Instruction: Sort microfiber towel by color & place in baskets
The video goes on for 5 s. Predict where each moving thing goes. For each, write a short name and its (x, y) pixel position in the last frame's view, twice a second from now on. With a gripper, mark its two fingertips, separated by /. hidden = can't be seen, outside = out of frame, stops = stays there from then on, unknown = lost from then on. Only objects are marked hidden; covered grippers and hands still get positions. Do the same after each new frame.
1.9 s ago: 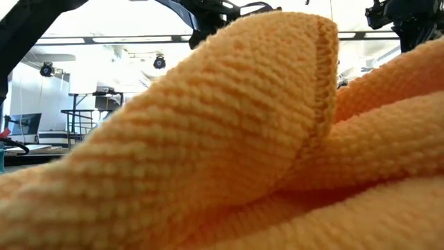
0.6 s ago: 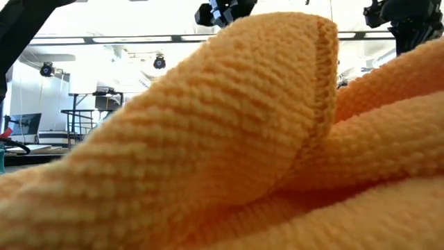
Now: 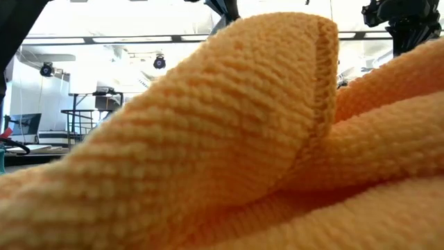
teal microfiber towel: (221, 78) (201, 50) (186, 46) (165, 48) (139, 46) (130, 50) (125, 63) (121, 78) (117, 95) (116, 116) (114, 133)
robot's left gripper: (235, 25)/(235, 25) outside outside (169, 7)/(169, 7) (141, 1)/(141, 1) (137, 0)/(137, 0) (132, 24)/(132, 24) (120, 35)/(123, 35) (120, 46)/(127, 46) (116, 52)/(123, 51) (127, 39)/(133, 35)
robot's right gripper: (397, 66)/(398, 67) (396, 66)/(397, 67) (396, 66)/(396, 67) (395, 66)/(397, 67) (393, 65)/(395, 67) (385, 64)/(386, 65) stops

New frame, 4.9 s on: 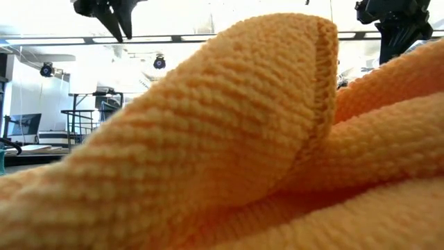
robot's left gripper: (123, 44)/(130, 42) outside outside outside outside outside outside outside outside outside outside
robot's right gripper: (382, 63)/(384, 64) (382, 63)/(383, 64) (379, 62)/(380, 63) (372, 61)/(374, 63) (370, 66)/(372, 68) (368, 74)/(370, 75) (368, 75)/(370, 76) (368, 75)/(370, 76) (369, 75)/(371, 76) stops

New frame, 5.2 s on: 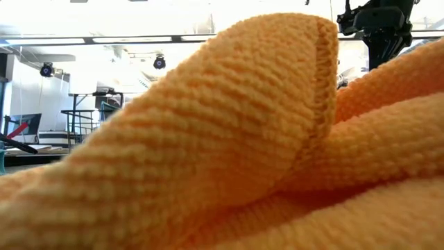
teal microfiber towel with tag: (1, 162) (1, 162) (3, 162) (3, 161) (6, 160) (8, 146) (7, 135) (17, 105) (55, 75) (117, 60) (179, 45)

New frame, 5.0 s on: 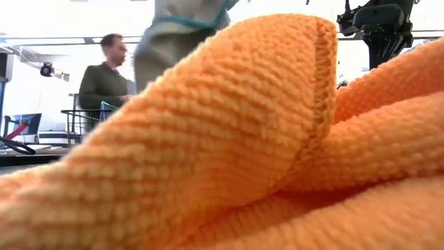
teal microfiber towel with tag: (179, 45) (182, 42) (167, 43) (135, 46) (128, 61) (125, 87) (122, 113) (121, 129) stops
robot's left gripper: outside outside outside outside (138, 12)/(138, 12) (144, 20)/(146, 21) (143, 20)/(146, 21) (148, 9)/(151, 8) outside outside outside
robot's right gripper: (372, 74)/(373, 75) (372, 74)/(373, 75) (371, 74)/(373, 75) (370, 74)/(373, 75) (369, 74)/(371, 75) (367, 73)/(369, 75) (367, 73)/(369, 75) (353, 70)/(355, 72) (334, 43)/(336, 45) (341, 23)/(342, 26) (342, 23)/(343, 25)

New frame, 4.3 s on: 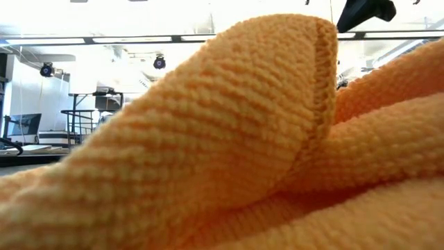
robot's left gripper: outside outside outside outside outside outside outside outside (295, 24)/outside (307, 29)/outside (298, 132)/(312, 102)
robot's right gripper: (338, 27)/(339, 29) (342, 23)/(343, 25) (343, 22)/(344, 25) (347, 24)/(348, 27) (363, 35)/(364, 37) (379, 38)/(380, 41) (394, 39)/(396, 41) stops

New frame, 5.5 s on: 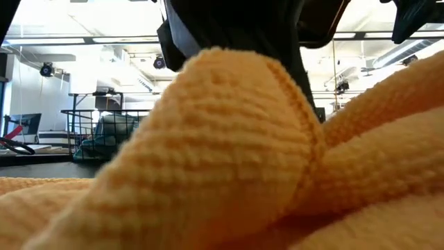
orange microfiber towel: (250, 168) (237, 157) (224, 146) (212, 135) (232, 163) (242, 164) (242, 163) (243, 164) (234, 163) (234, 166) (237, 171)
robot's left gripper: (295, 154)/(309, 125) (241, 126)/(245, 58) (276, 142)/(281, 85) (301, 152)/(308, 102) (318, 155)/(328, 126) (366, 19)/outside (329, 102)/(324, 77) (329, 119)/(329, 103) (312, 160)/(313, 153) (309, 178)/(314, 172) (310, 178)/(313, 176)

